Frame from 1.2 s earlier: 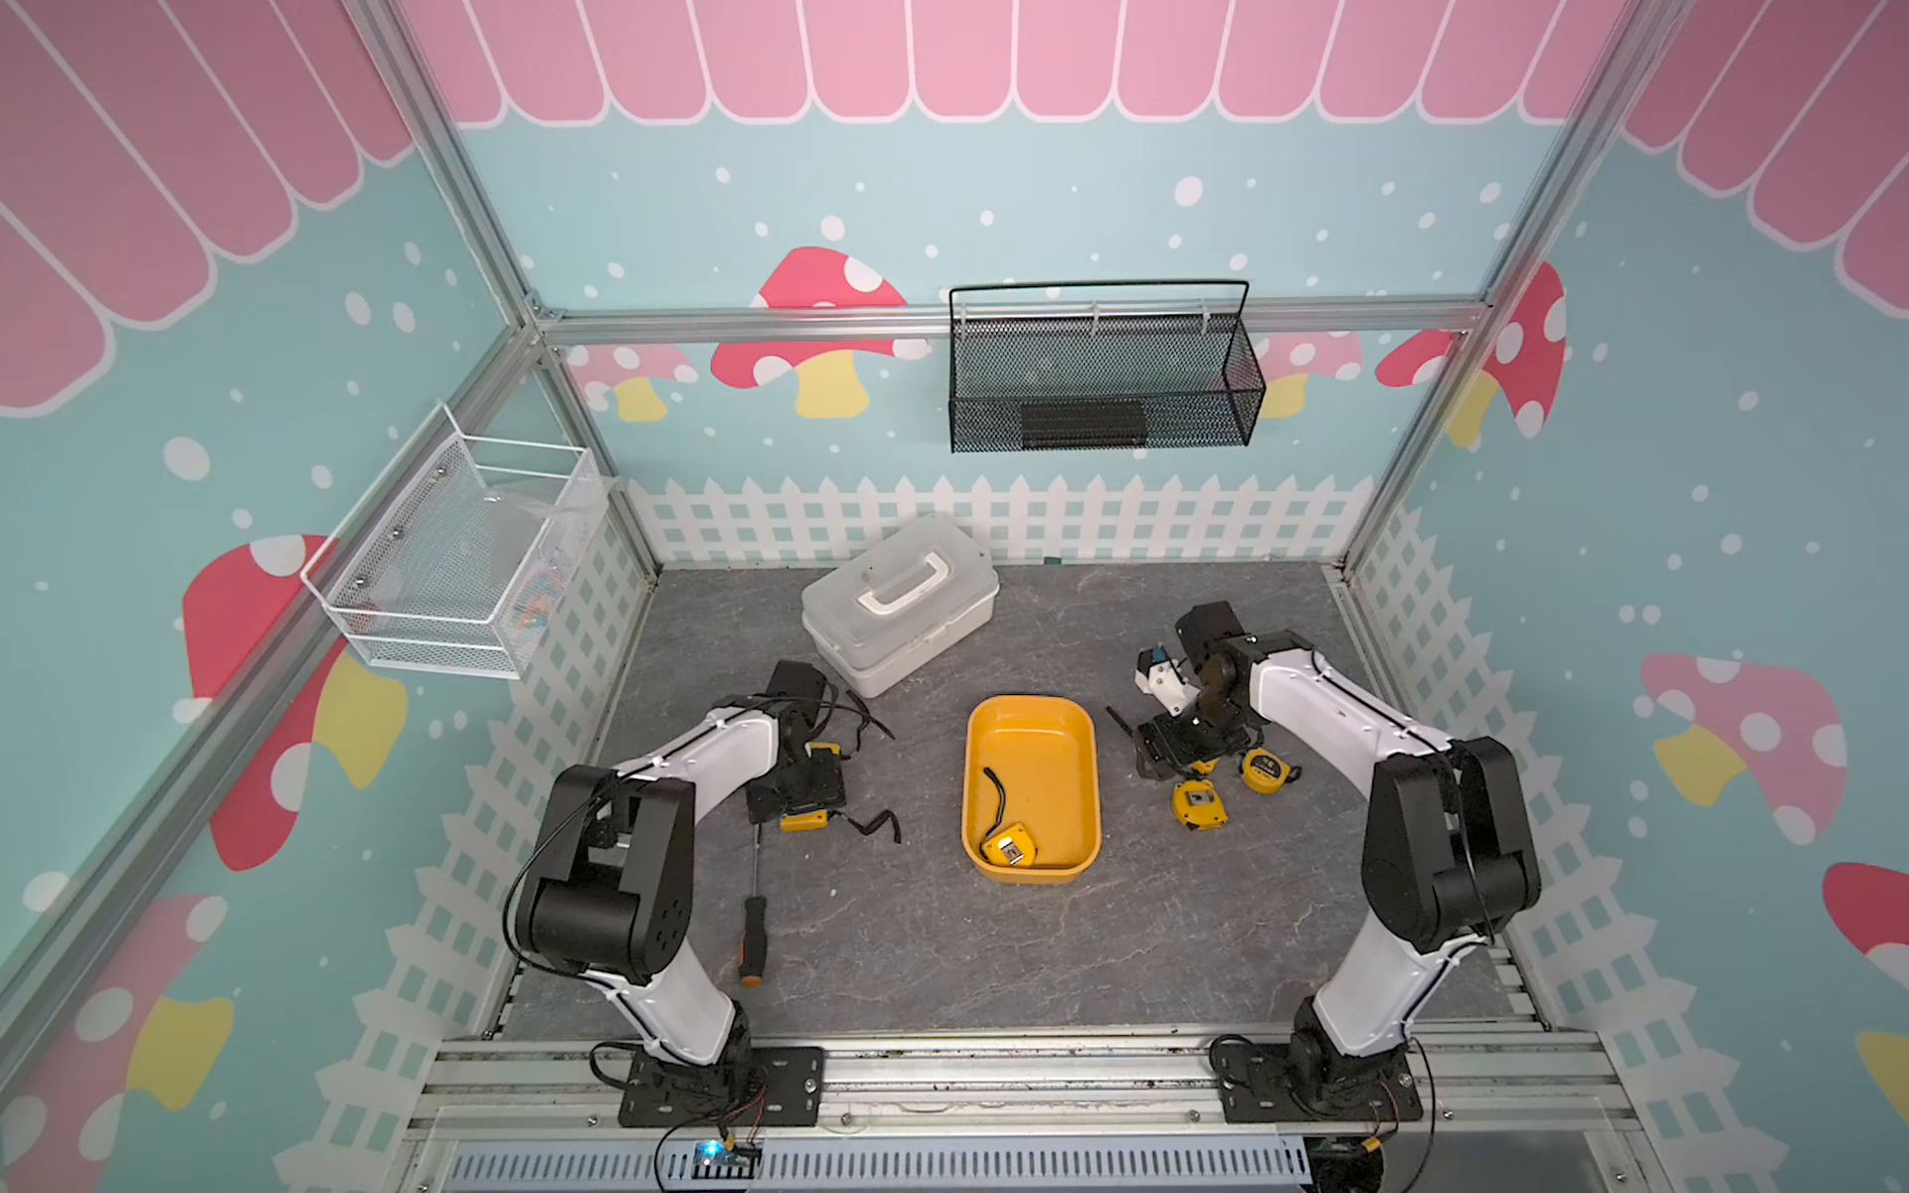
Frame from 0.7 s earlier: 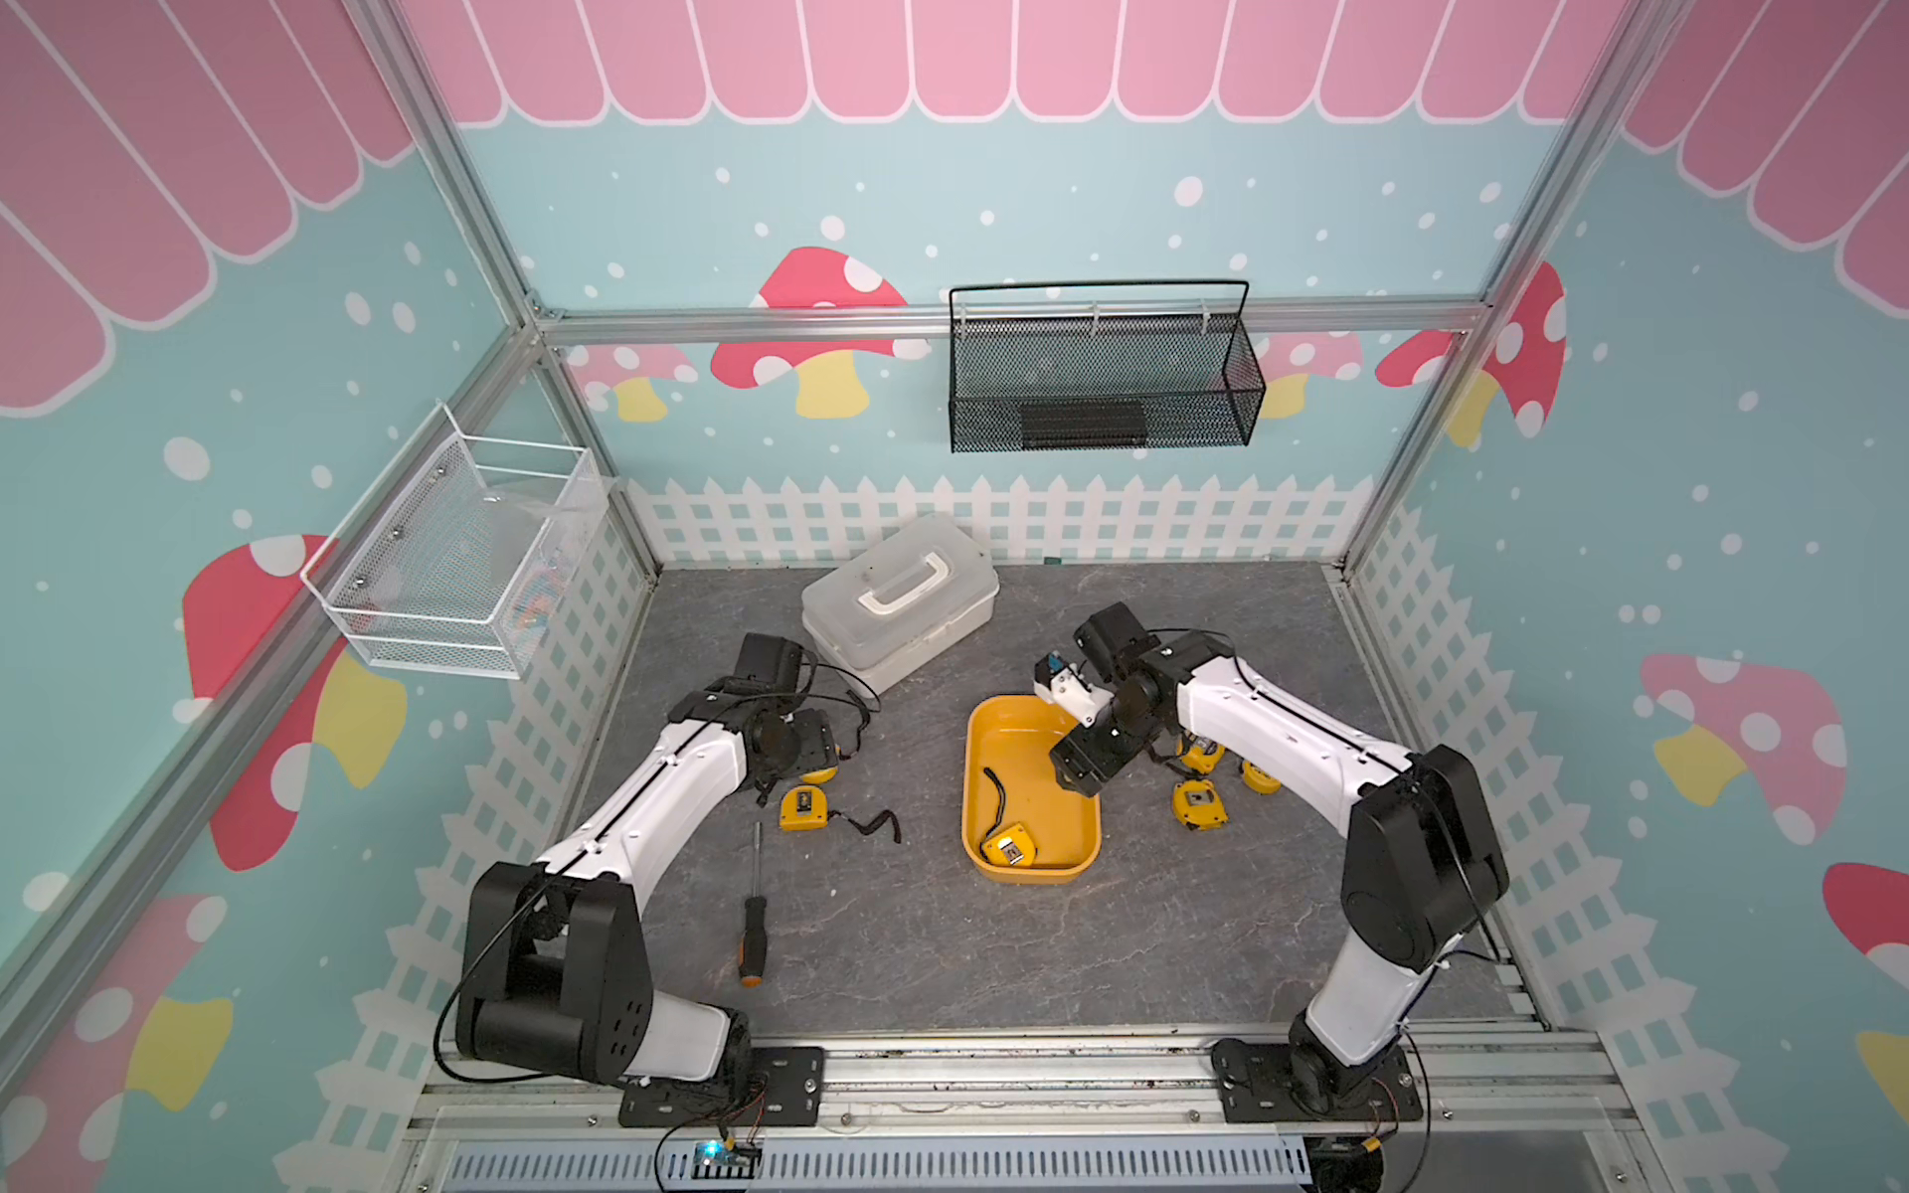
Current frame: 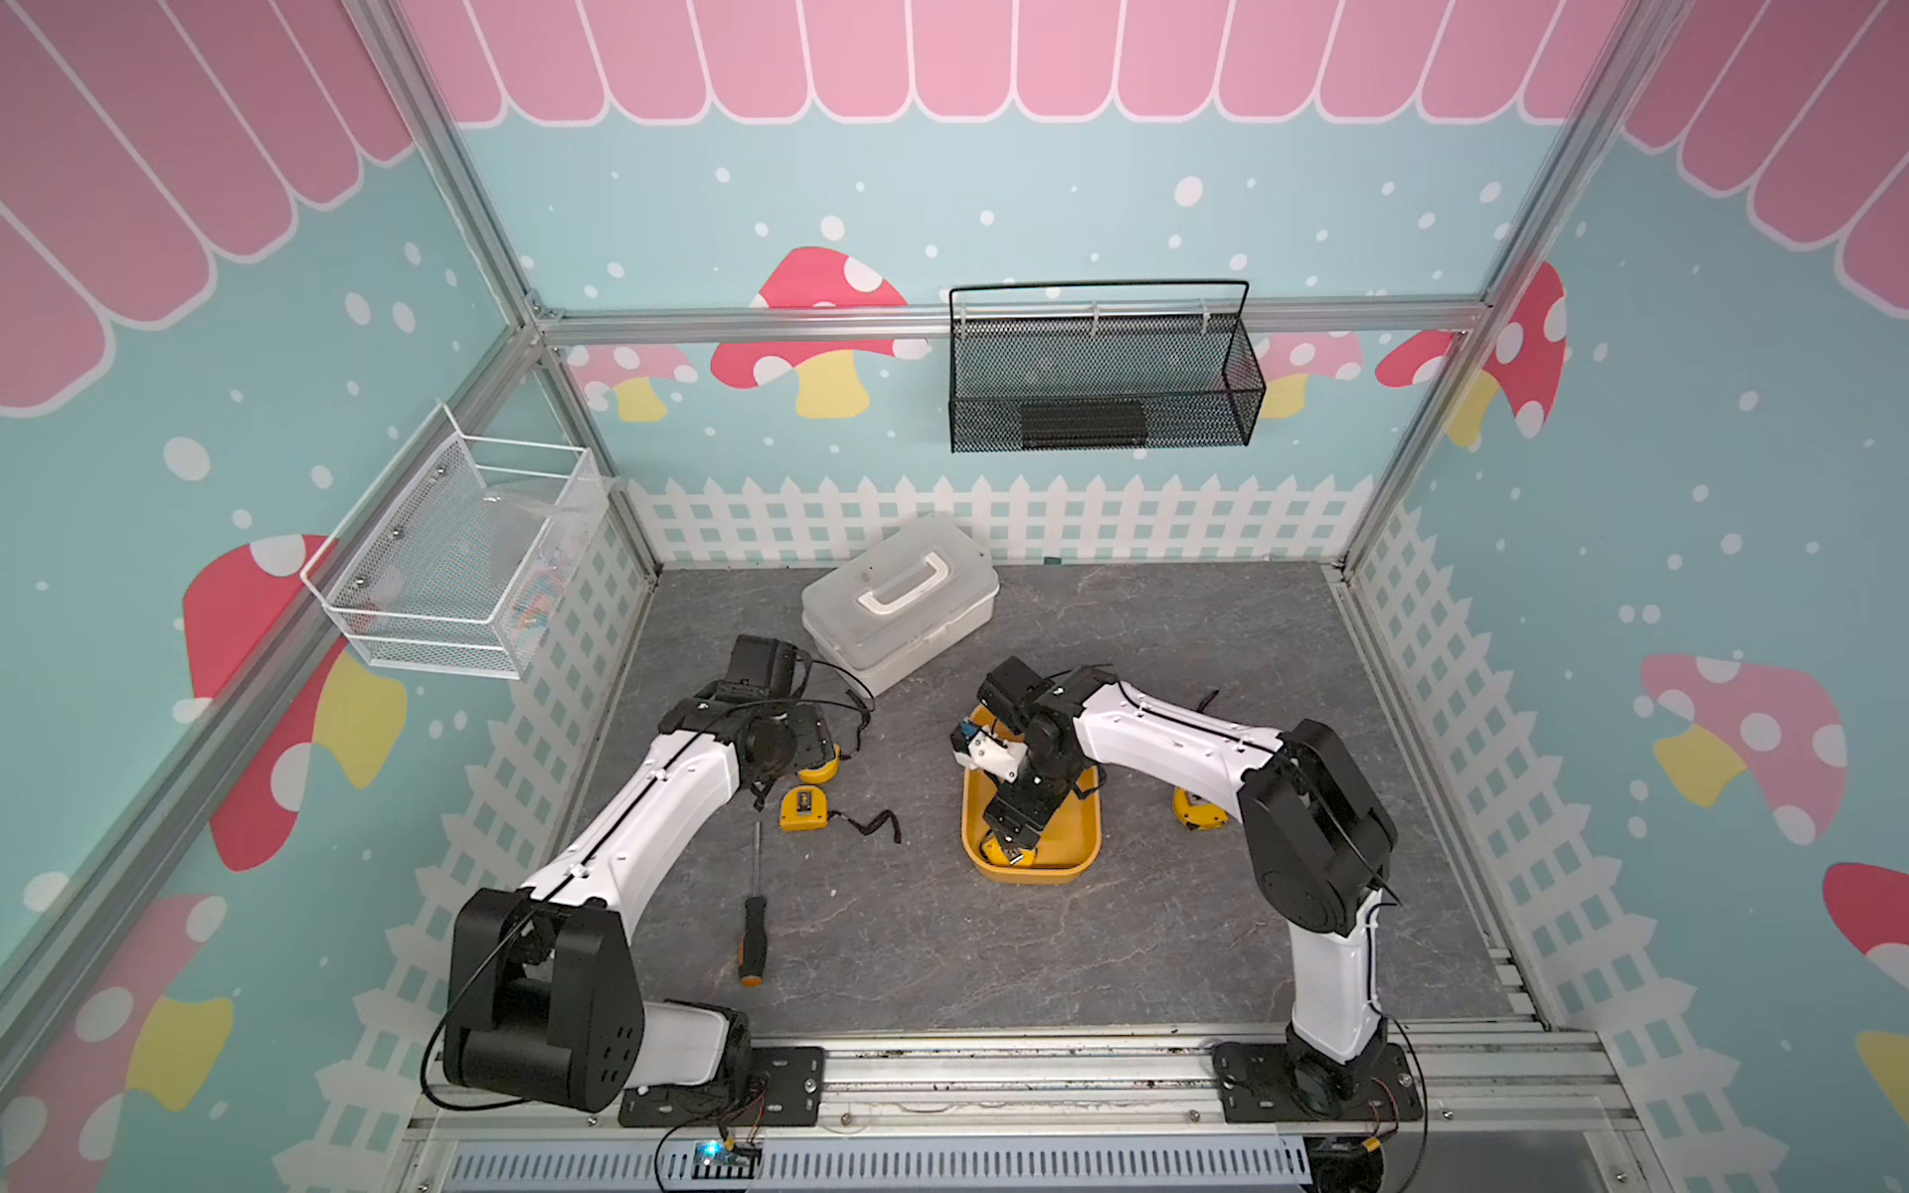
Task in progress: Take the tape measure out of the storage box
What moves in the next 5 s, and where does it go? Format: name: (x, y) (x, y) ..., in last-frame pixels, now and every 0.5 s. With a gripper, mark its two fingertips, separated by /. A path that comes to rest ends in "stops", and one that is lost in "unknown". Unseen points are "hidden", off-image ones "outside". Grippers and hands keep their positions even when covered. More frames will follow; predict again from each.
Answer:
yellow tape measure with black strap: (1008, 847) (1008, 847) (1017, 832) (1032, 807) (1035, 804) (1038, 804) (1046, 794) (1092, 772) (1162, 745) (1232, 719) (1244, 726)
robot's right gripper: (1006, 842)/(1040, 792) (1002, 861)/(1031, 809) (1013, 827)/(1044, 776) (1022, 808)/(1056, 760) (1013, 814)/(1059, 777) (1013, 817)/(1056, 791) (1022, 814)/(1055, 794) (1055, 742)/(1089, 725) (1133, 705)/(1170, 694) (1212, 717)/(1252, 714) (1226, 723)/(1265, 725)

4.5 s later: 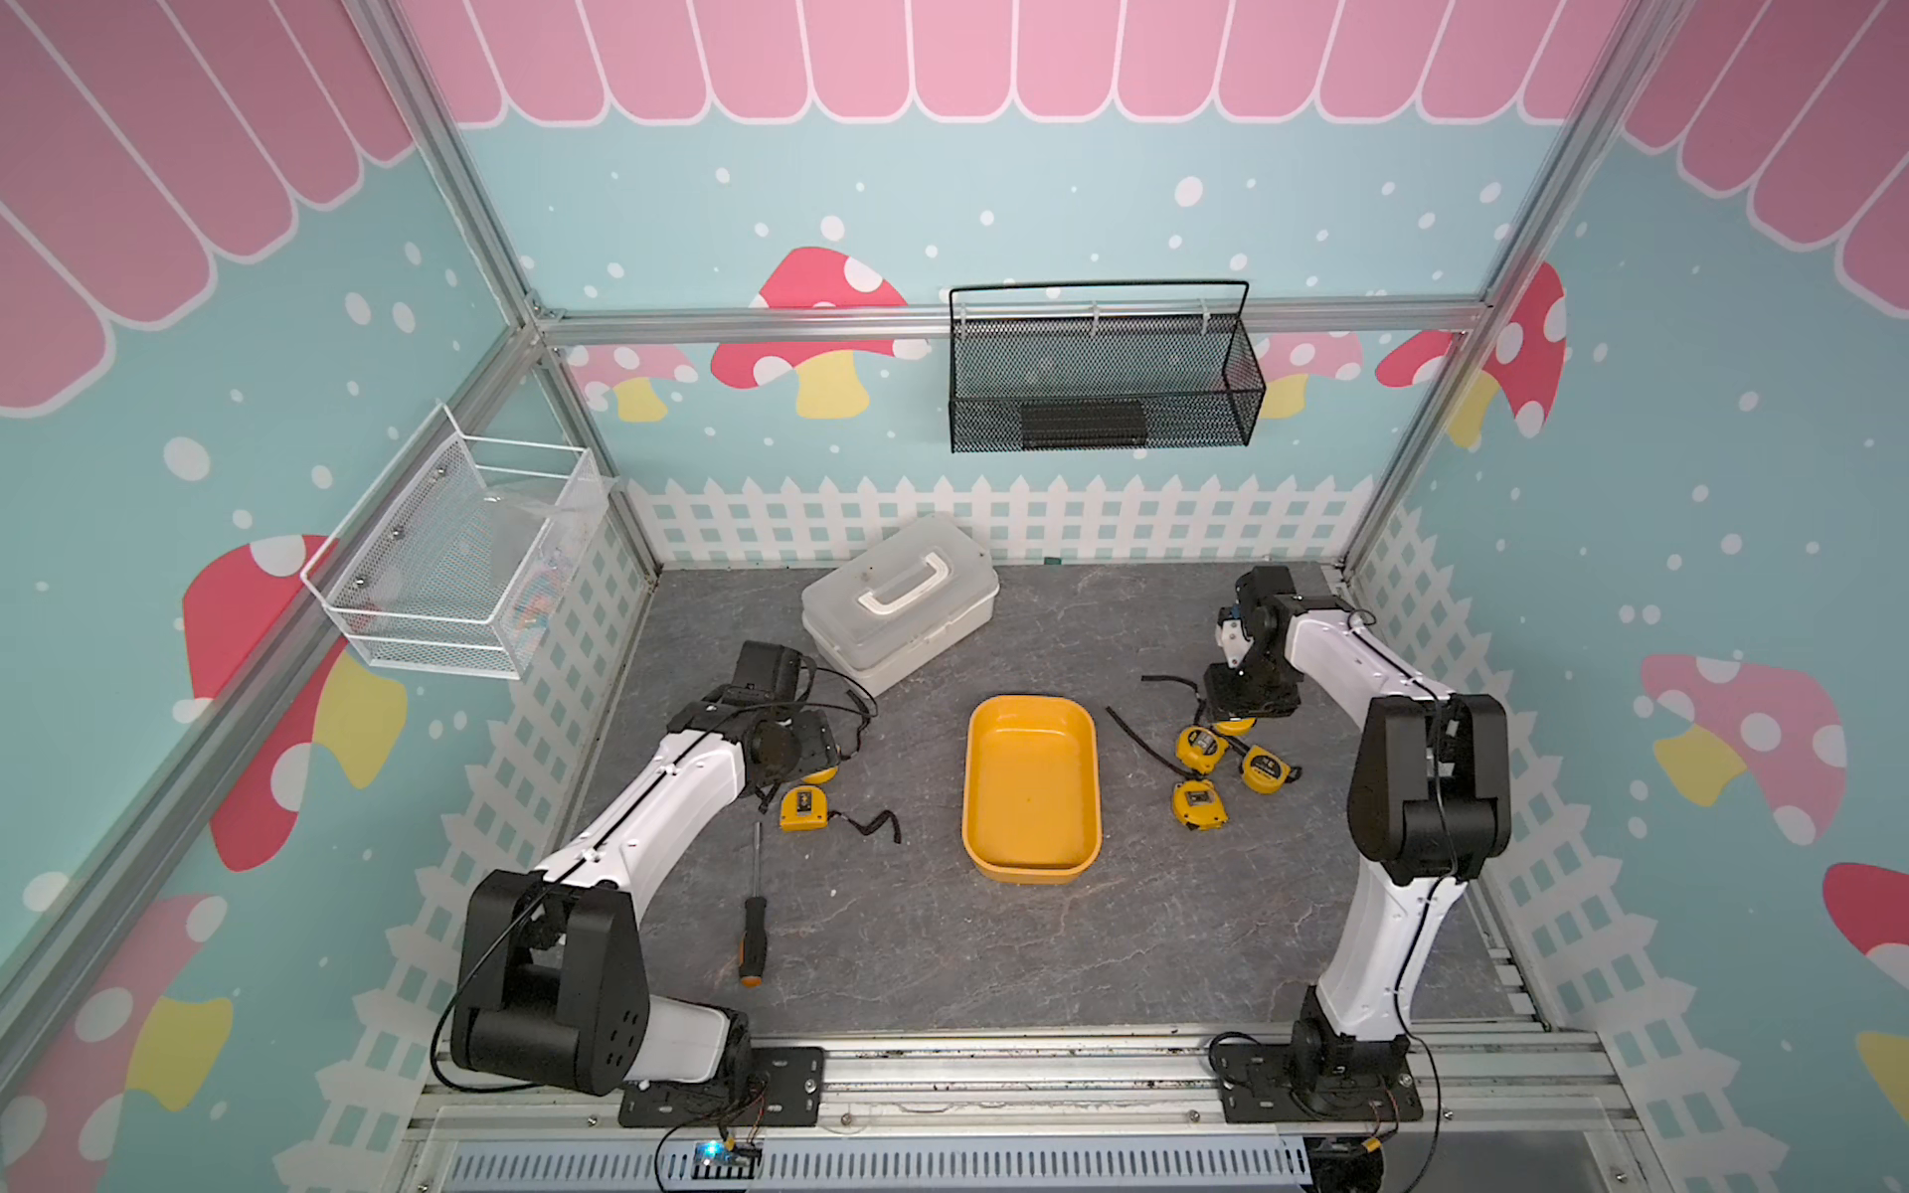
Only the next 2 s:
robot's left gripper: (768, 768)/(824, 748) (767, 767)/(824, 748) (759, 762)/(816, 743) (688, 752)/(765, 728) (719, 728)/(791, 714)
robot's right gripper: (1212, 717)/(1252, 714) (1226, 723)/(1265, 725) (1219, 730)/(1279, 733) (1232, 737)/(1307, 738) (1203, 726)/(1275, 714)

